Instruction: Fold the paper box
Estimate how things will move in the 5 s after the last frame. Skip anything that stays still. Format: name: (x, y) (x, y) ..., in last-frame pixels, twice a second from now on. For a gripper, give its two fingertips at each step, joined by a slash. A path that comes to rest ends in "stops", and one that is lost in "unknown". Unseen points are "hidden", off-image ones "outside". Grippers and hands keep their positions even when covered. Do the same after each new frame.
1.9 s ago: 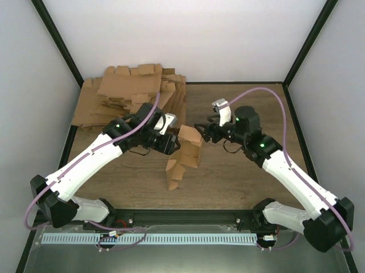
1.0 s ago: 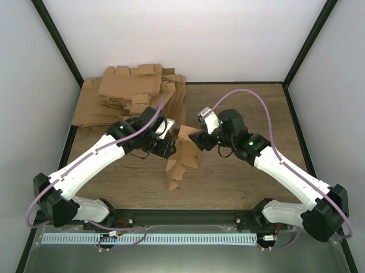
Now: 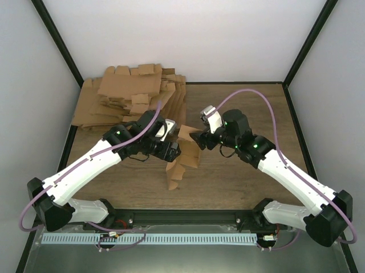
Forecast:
robot's left gripper: (163, 146)/(180, 153) (165, 146)/(175, 150) (170, 148)/(171, 148) (170, 148)/(171, 149) (170, 148)/(170, 148) (169, 146)/(170, 146) (170, 148)/(171, 148) stops
robot's right gripper: (190, 135)/(204, 123) (190, 135)/(201, 126) (190, 143)/(199, 133) (188, 149)/(196, 139) (189, 144)/(200, 132) (190, 139)/(203, 128) (190, 137)/(204, 127) (189, 139)/(201, 129) (188, 144)/(199, 133) (190, 155)/(198, 146) (191, 155)/(199, 145)

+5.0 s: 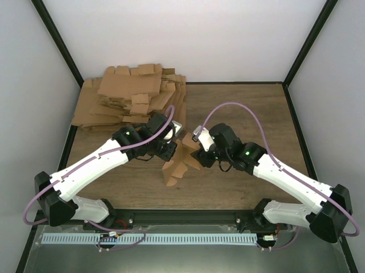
robot's left gripper: (173, 148)/(173, 148) (173, 148)/(174, 148) (174, 148)/(174, 149) (174, 148)/(175, 149) (175, 147)/(177, 148) (166, 129)/(180, 136) (141, 120)/(161, 125) (150, 146)/(168, 148) (168, 150)/(179, 156) (171, 149)/(172, 149) (171, 148)/(172, 148)
robot's right gripper: (191, 155)/(200, 145) (191, 150)/(200, 139) (192, 151)/(199, 139) (193, 145)/(197, 137) (194, 139)/(196, 136) (195, 136)/(197, 134) (203, 139)/(204, 138) (204, 155)/(205, 155) (204, 157)/(206, 156) (201, 155)/(205, 153) (200, 157)/(205, 155)

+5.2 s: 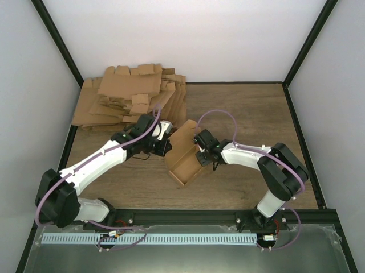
brown cardboard box: (185, 152) (185, 152) (185, 152) (183, 149) (183, 147) (184, 147) (184, 147) (184, 147) (184, 147) (186, 144) (192, 140)
robot's left gripper: (171, 147)/(171, 147) (169, 146)/(176, 149) (154, 140)/(172, 143) (144, 146)/(164, 147) (149, 149)/(165, 150) (154, 150)/(165, 150) (156, 149)/(163, 149) (156, 147)/(161, 147) (160, 148)/(160, 148) (163, 143)/(163, 143) (174, 134)/(174, 134)
robot's right gripper: (202, 156)/(206, 154) (203, 157)/(207, 154) (201, 155)/(204, 154) (205, 155)/(206, 155) (200, 151)/(209, 149) (204, 139)/(218, 133) (199, 130)/(211, 124) (201, 131)/(208, 127) (204, 132)/(207, 130) (202, 133)/(204, 133) (212, 131)/(212, 131)

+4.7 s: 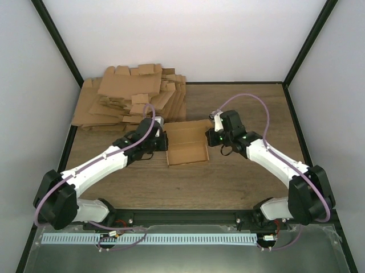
brown cardboard box: (188, 142) (195, 140) (196, 147) (196, 148) (195, 150) (193, 152) (192, 153) (193, 159) (195, 161) stops
robot's left gripper: (167, 139)/(168, 139) (176, 137)/(176, 137) (175, 146)/(176, 146) (165, 141)/(182, 144) (171, 124)/(189, 134) (181, 129)/(191, 142) (189, 136)/(191, 139) (195, 144)/(195, 144) (195, 147)/(195, 147) stops
robot's right gripper: (206, 134)/(206, 134) (214, 136)/(214, 136) (215, 143)/(215, 143) (215, 143)/(215, 143) (212, 144)/(212, 144) (209, 146)/(210, 146) (209, 146)/(210, 146) (209, 146)/(213, 145) (209, 150)/(218, 148) (212, 147)/(222, 147) (206, 164)/(217, 167)

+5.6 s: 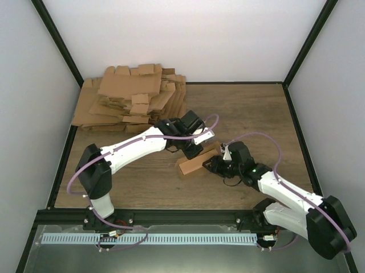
brown cardboard box: (197, 160) (197, 162) (196, 161) (196, 161) (195, 160) (193, 159) (185, 148) (181, 146) (179, 146) stops
robot's left gripper: (199, 150)/(199, 151) (200, 154)/(200, 154) (200, 155)/(202, 157) (195, 148)/(203, 156) (185, 132)/(202, 143) (158, 131)/(178, 137) (153, 137)/(174, 142) (150, 143)/(171, 146) (141, 150)/(159, 147) (142, 149)/(155, 143) (144, 149)/(157, 143)
robot's right gripper: (203, 164)/(208, 167) (202, 164)/(207, 166) (201, 165)/(206, 166) (202, 164)/(209, 165) (202, 163)/(209, 164) (198, 159)/(205, 160) (193, 151)/(200, 152) (196, 149)/(203, 149) (195, 145)/(202, 146) (196, 155)/(201, 156) (196, 155)/(200, 156)

